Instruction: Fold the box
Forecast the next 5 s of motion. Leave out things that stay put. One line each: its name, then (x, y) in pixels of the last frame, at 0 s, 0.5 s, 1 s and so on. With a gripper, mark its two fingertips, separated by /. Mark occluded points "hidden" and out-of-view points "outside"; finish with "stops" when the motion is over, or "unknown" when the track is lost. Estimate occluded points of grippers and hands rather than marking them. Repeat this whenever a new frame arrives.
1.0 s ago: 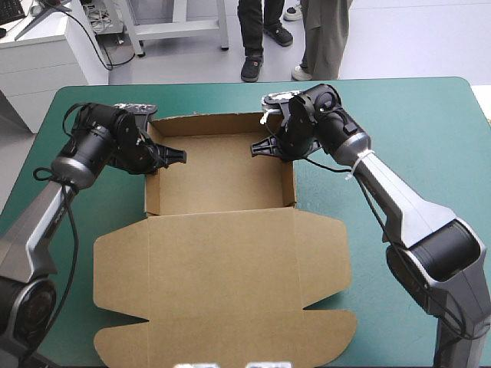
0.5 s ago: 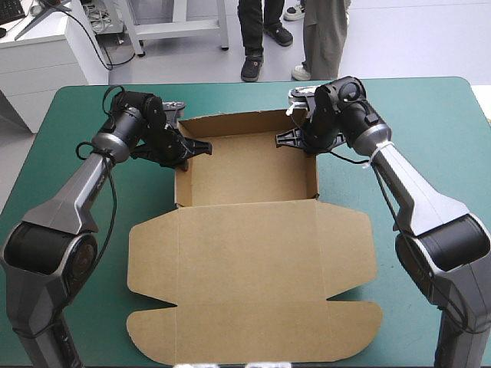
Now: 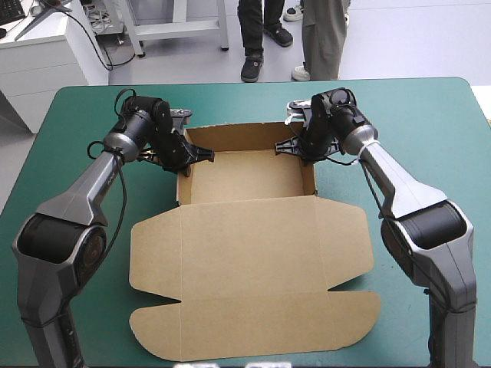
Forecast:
brown cardboard box: (252, 241) (249, 241) (249, 241) (249, 241) (249, 241) (251, 244) (286, 234) (399, 201) (446, 211) (450, 210) (451, 210)
left gripper: (182, 174)/(189, 175) (174, 163)/(205, 167) (155, 124)/(186, 128) (97, 118)/(125, 122) (78, 234)/(110, 240) (72, 297)/(107, 304) (75, 306)/(110, 314) stops
right gripper: (304, 164)/(311, 163) (302, 163)/(325, 161) (318, 133)/(345, 131) (316, 130)/(344, 128) (300, 154)/(328, 151) (298, 165)/(314, 163) (329, 154)/(336, 153) (474, 143)/(482, 145) outside outside outside

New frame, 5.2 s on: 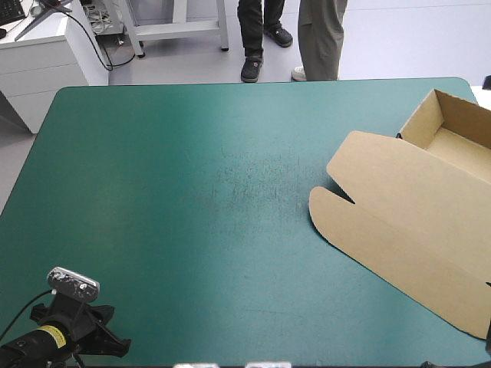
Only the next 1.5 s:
left gripper: (75, 304)/(110, 311) (75, 303)/(111, 310) (76, 298)/(112, 305) (78, 291)/(114, 297)
right gripper: outside (452, 205)/(482, 207) (426, 288)/(462, 288) (414, 313)/(452, 311)

